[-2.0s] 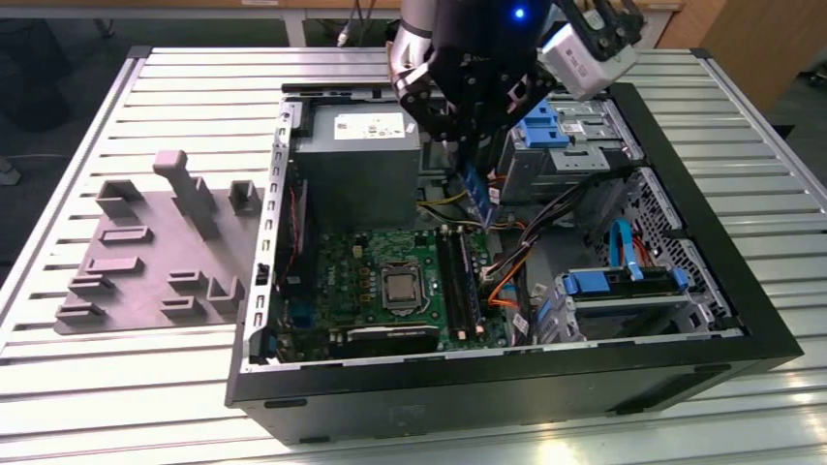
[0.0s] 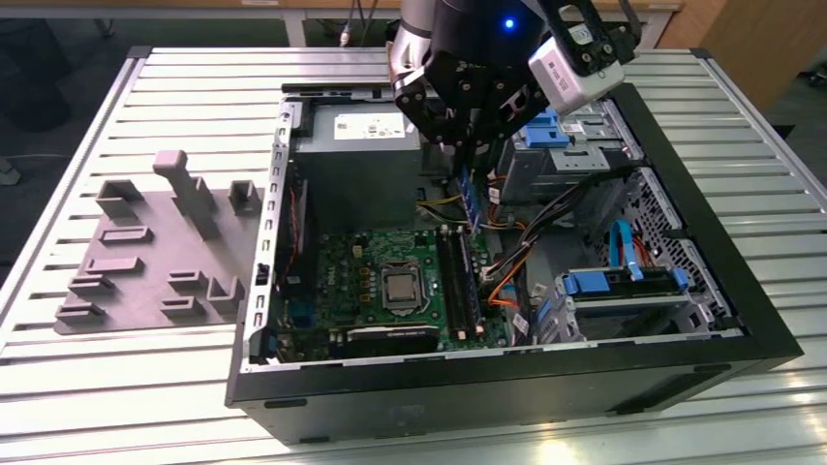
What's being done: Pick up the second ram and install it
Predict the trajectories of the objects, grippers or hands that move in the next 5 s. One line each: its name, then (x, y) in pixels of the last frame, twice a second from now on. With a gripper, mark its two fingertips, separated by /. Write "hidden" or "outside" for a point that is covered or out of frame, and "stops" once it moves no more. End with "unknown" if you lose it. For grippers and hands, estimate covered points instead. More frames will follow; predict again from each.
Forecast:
blue RAM stick: (470, 199) (469, 200) (467, 207) (467, 212) (467, 217) (466, 223) (465, 228) (464, 233) (463, 239) (461, 244) (461, 249)
gripper: (460, 182)/(456, 183) (460, 184)/(456, 184) (460, 189)/(456, 189) (458, 195)/(455, 195) (459, 198)/(456, 199) (460, 200)/(456, 200) (459, 209)/(455, 209) (457, 215)/(454, 216) (456, 221)/(453, 221) (455, 226)/(452, 226) (454, 230)/(451, 231)

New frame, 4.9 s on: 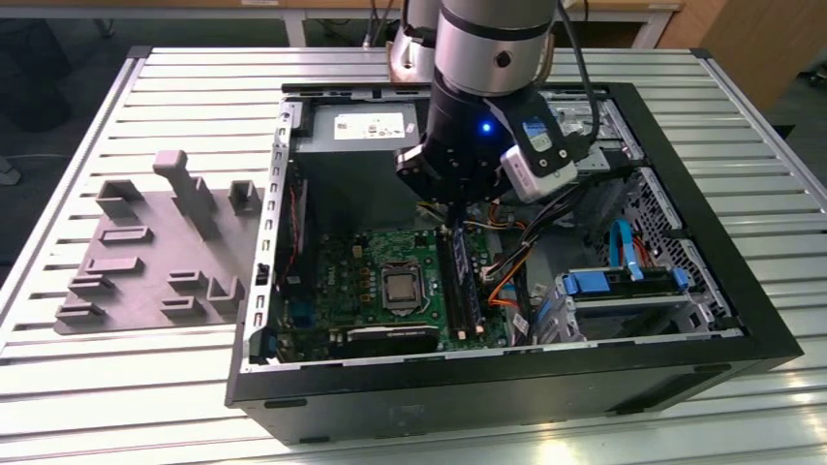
blue RAM stick: (461, 248) (460, 252) (460, 256) (460, 260) (460, 264) (460, 265) (460, 266) (462, 268) (463, 269) stops
gripper: (454, 230)/(451, 230) (453, 234)/(450, 234) (452, 239)/(449, 239) (451, 243)/(448, 243) (450, 248)/(447, 248) (449, 252)/(446, 252) (449, 252)/(446, 252) (449, 254)/(446, 254) (450, 259)/(447, 259) (453, 264)/(450, 264) (453, 269)/(450, 269)

